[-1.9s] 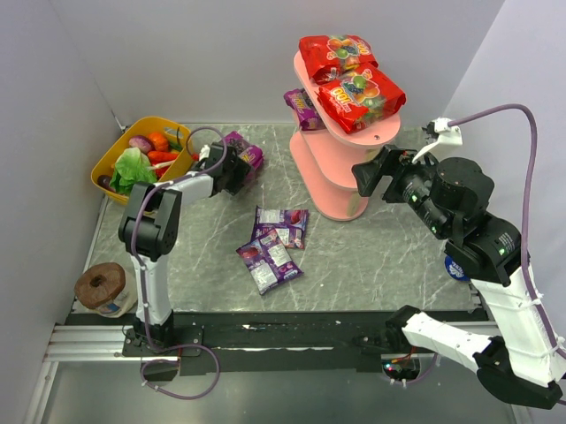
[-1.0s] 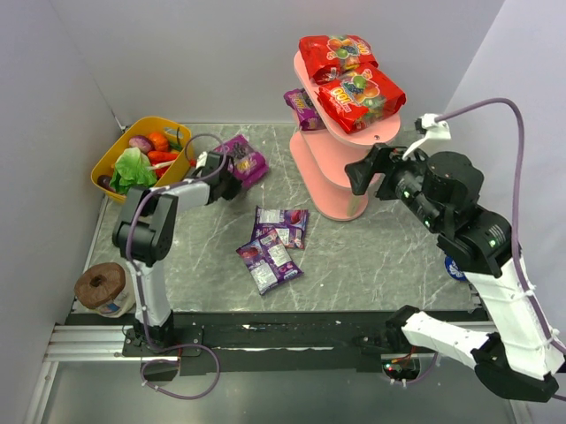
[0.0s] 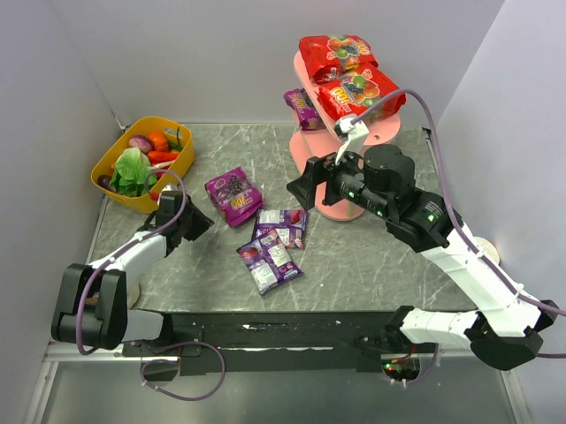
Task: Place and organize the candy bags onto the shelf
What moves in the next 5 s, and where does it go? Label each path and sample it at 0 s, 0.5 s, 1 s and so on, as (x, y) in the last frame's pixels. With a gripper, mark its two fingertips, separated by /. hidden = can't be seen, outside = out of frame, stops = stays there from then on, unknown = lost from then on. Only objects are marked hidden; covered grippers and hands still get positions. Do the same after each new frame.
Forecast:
magenta candy bag: (234, 196) (235, 196) (236, 195) (225, 199) (221, 201) (221, 201) (221, 201) (221, 197) (225, 187) (249, 167) (279, 144)
robot's left gripper: (207, 227)/(212, 222) (232, 233)/(241, 223) (235, 224)/(239, 219) (222, 220)/(222, 220) (193, 234)/(204, 215) (205, 234)/(210, 210) (216, 227)/(214, 203) (220, 207)/(219, 204) (221, 193)/(221, 192) (240, 172)/(240, 171) (265, 149)/(265, 149)
robot's right gripper: (288, 185)/(316, 172) (288, 185)/(315, 172) (290, 185)/(318, 172) (291, 184)/(319, 171) (285, 185)/(313, 172) (285, 186)/(313, 172) (292, 186)/(320, 173) (298, 184)/(327, 171) (305, 170)/(336, 157) (315, 160)/(348, 149) (333, 155)/(368, 145)

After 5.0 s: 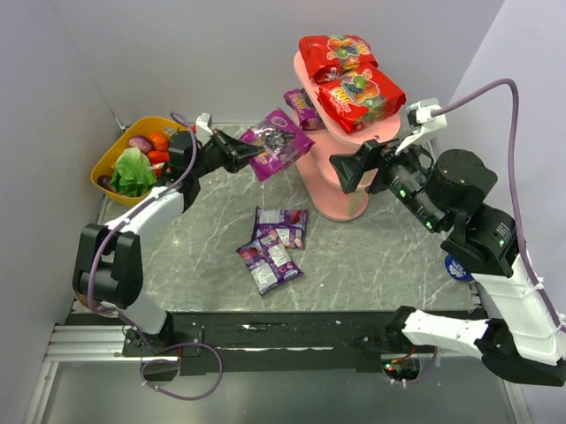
magenta candy bag: (277, 144) (310, 146) (326, 148) (334, 148) stops
robot's left gripper: (263, 149)/(263, 149) (302, 151)/(302, 151) (324, 153)/(324, 153) (327, 147)/(328, 144) (327, 150)/(328, 140) (318, 156)/(321, 139) (299, 165)/(309, 147) (242, 184)/(263, 170) (234, 229)/(254, 215) (242, 234)/(259, 221) (248, 234)/(263, 223)
robot's right gripper: (332, 155)/(367, 145) (338, 154)/(373, 144) (338, 154)/(373, 144) (336, 155)/(372, 145) (335, 155)/(371, 145) (333, 154)/(369, 145) (326, 155)/(363, 145) (294, 178)/(326, 166) (275, 242)/(294, 232) (273, 270)/(288, 260) (292, 289)/(307, 280)

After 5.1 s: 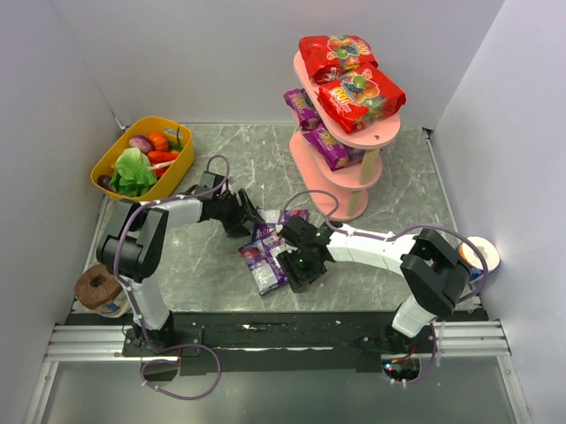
purple candy bag with white labels: (280, 227) (280, 227) (281, 226) (282, 221) (285, 187) (295, 164) (317, 165) (322, 158) stops
robot's left gripper: (250, 233)/(264, 223) (257, 224)/(268, 218) (266, 224)/(266, 224) (265, 215)/(265, 215) (274, 180)/(274, 180) (285, 158)/(285, 158) (303, 160)/(303, 160) (303, 157)/(303, 157) (299, 159)/(302, 153) (289, 162)/(298, 148) (265, 193)/(280, 182)
robot's right gripper: (293, 290)/(308, 282) (298, 287)/(313, 279) (298, 258)/(316, 251) (309, 226)/(330, 221) (329, 206)/(352, 202) (335, 202)/(359, 199) (336, 202)/(360, 198) (336, 202)/(360, 199) (336, 203)/(360, 200) (328, 204)/(355, 199) (311, 211)/(335, 205)

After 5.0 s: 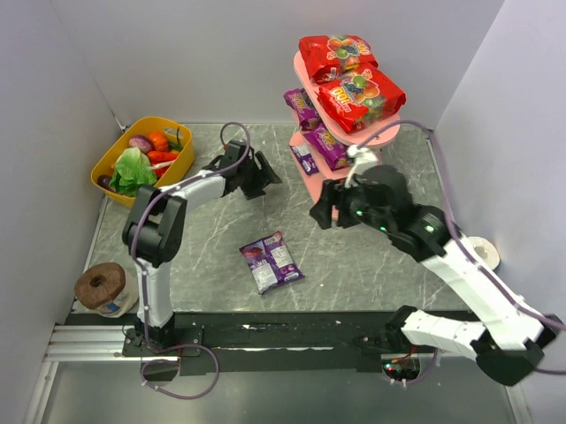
purple candy bag with white labels: (272, 262) (272, 262) (270, 262) (268, 260) (266, 256) (265, 255) (265, 255) (266, 250) (276, 229) (299, 205) (324, 184)
robot's left gripper: (265, 193)/(280, 182) (246, 230)/(262, 226) (246, 239)/(260, 236) (249, 240)/(261, 237) (241, 246)/(255, 241) (239, 252)/(252, 246) (246, 254)/(251, 251) (250, 251)/(250, 251) (260, 219)/(260, 219) (289, 195)/(289, 195) (319, 171)/(319, 171)
robot's right gripper: (311, 211)/(334, 205) (281, 270)/(293, 263) (286, 293)/(292, 289) (296, 279)/(299, 278) (297, 249)/(300, 249) (289, 241)/(304, 237) (282, 226)/(298, 219) (281, 212)/(296, 203) (289, 195)/(305, 183) (301, 195)/(318, 182) (313, 198)/(331, 183)

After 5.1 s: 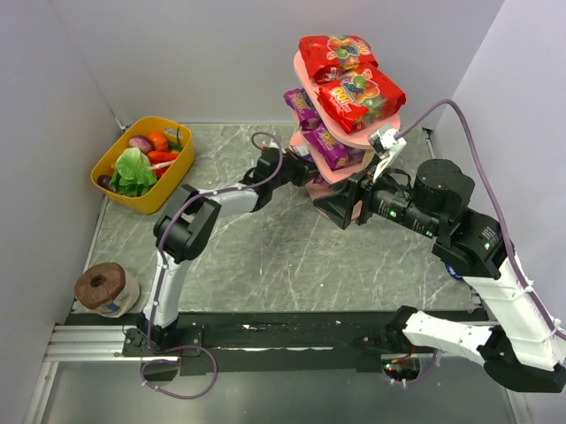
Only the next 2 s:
purple candy bag with white labels: (329, 180) (334, 186) (340, 192) stops
robot's left gripper: (325, 168)/(325, 168) (329, 193)/(329, 193) (328, 197)/(328, 196) (326, 202)/(330, 186) (301, 206)/(314, 185)
robot's right gripper: (314, 200)/(332, 184) (317, 201)/(336, 186) (318, 201)/(337, 186) (319, 200)/(339, 185) (322, 191)/(347, 180)

